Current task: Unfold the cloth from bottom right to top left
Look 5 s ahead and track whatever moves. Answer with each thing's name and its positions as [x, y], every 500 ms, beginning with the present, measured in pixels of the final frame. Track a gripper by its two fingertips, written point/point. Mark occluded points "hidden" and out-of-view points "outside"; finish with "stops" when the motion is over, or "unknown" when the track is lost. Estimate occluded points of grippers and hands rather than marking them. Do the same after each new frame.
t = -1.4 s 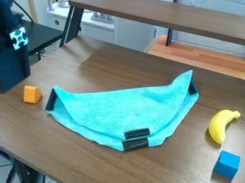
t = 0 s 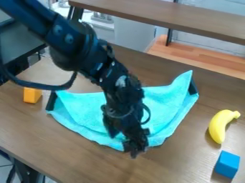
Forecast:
turquoise cloth with black tape: [126, 113] [126, 113] [126, 113] [126, 113] [126, 113] [125, 112] [125, 110] [124, 106] [123, 102] stops
black robot gripper: [113, 138]/[133, 157] [119, 121]/[140, 140] [126, 123]/[141, 136] [133, 128]/[142, 136] [139, 134]/[143, 135] [130, 110]/[134, 111] [124, 90]/[129, 90] [123, 76]/[128, 77] [122, 63]/[127, 63] [122, 61]/[126, 61] [116, 50]/[123, 53]

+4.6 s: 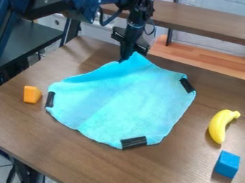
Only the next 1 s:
black robot gripper: [122, 60]/[126, 61] [114, 48]/[123, 52] [90, 30]/[111, 38]

